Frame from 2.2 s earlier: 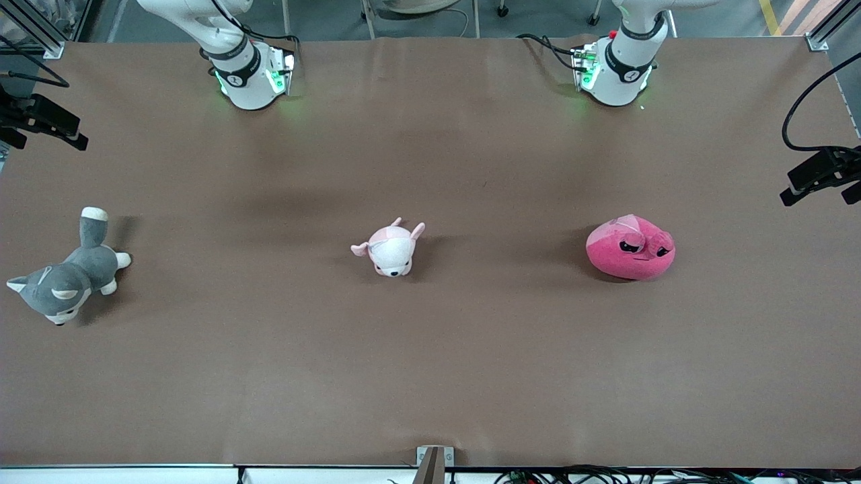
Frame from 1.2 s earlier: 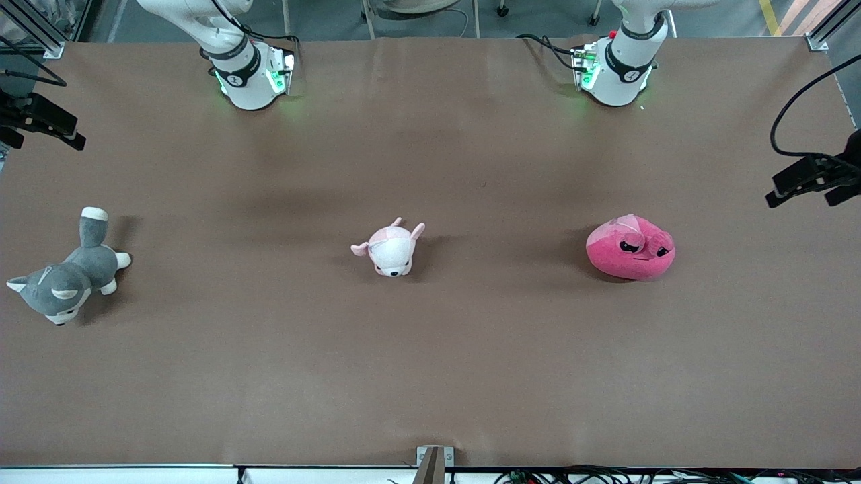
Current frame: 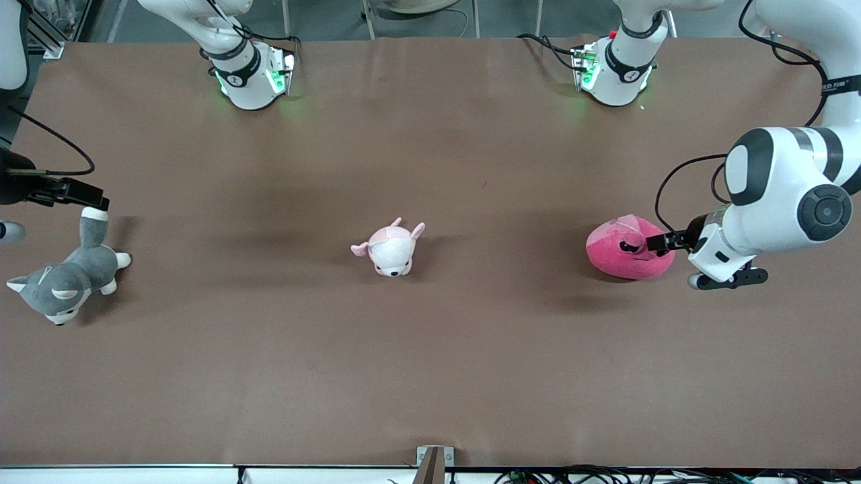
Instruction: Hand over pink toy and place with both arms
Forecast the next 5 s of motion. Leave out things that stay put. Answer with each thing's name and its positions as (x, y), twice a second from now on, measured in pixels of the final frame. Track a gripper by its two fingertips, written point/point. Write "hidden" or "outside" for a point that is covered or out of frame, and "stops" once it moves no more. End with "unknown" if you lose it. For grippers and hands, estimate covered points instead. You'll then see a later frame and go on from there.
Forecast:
round bright pink plush toy: (630, 247) (630, 247) (632, 249) (631, 243) (581, 219) (507, 184) (442, 161) (412, 161) (411, 161) (402, 163) (346, 166)
robot's left gripper: (652, 245)/(691, 240) (650, 243)/(682, 238) (658, 244)/(667, 242) (659, 241)/(664, 239) (619, 204)/(625, 203) (517, 153)/(523, 151) (439, 129)/(445, 128) (413, 130)/(418, 129) (413, 132)/(418, 131) (413, 134)/(418, 133) (398, 135)/(427, 129)
robot's right gripper: (54, 201)/(104, 205) (54, 201)/(104, 205) (62, 196)/(110, 206) (107, 187)/(142, 214) (188, 170)/(210, 210) (275, 146)/(286, 192) (351, 113)/(361, 159) (376, 108)/(385, 149) (381, 120)/(386, 147) (381, 134)/(382, 140) (328, 132)/(330, 138)

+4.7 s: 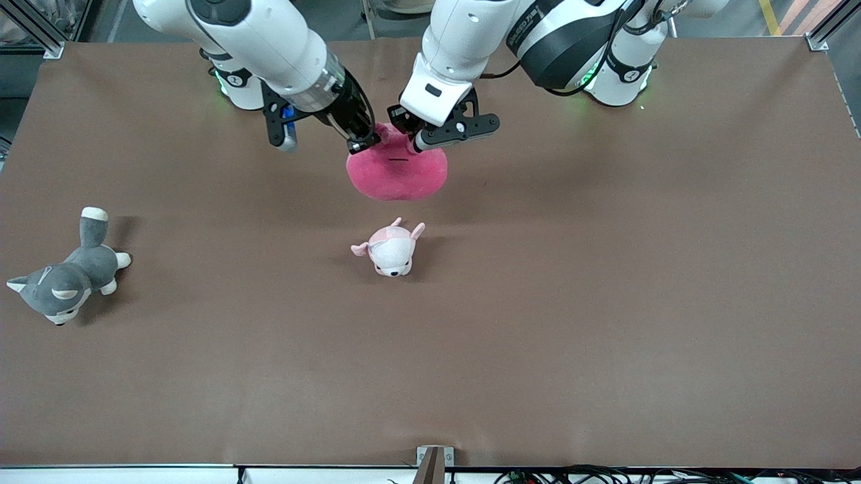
round bright pink plush toy: (397, 164) (315, 168) (248, 200) (239, 215) (231, 227) (226, 231) stops
robot's left gripper: (410, 134)/(419, 133) (402, 141)/(443, 134) (506, 132)/(559, 125) (634, 161)/(690, 157) (722, 169)/(779, 166) (743, 148)/(802, 144) (747, 150)/(806, 147) (748, 155)/(807, 152) stops
robot's right gripper: (374, 134)/(375, 140) (291, 143)/(293, 149) (212, 182)/(215, 186) (192, 197)/(195, 201) (199, 212)/(201, 216) (170, 215)/(188, 235) (84, 223)/(129, 227) (37, 218)/(88, 221) (40, 213)/(92, 216) (43, 199)/(95, 202) (53, 173)/(106, 176)

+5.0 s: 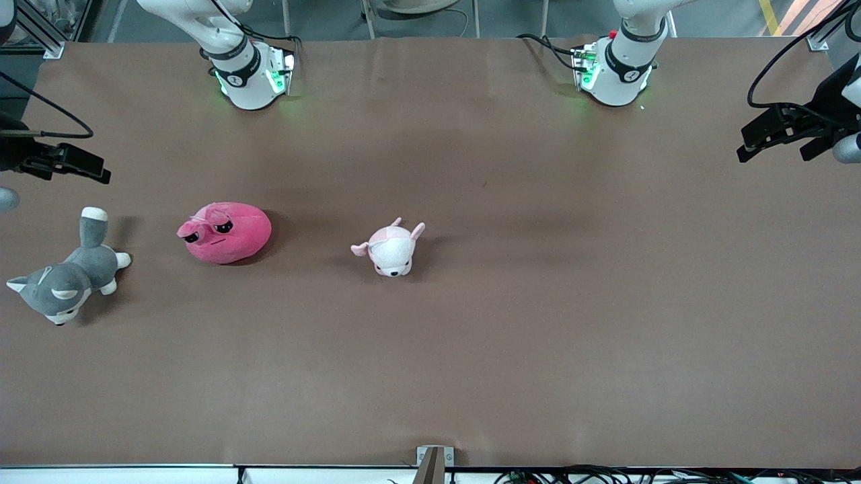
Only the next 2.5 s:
robot's right gripper: (53, 174)/(106, 178) (48, 147)/(102, 151) (33, 129)/(89, 134) (18, 130)/(75, 135) (13, 139)/(70, 144) (15, 137)/(73, 140)

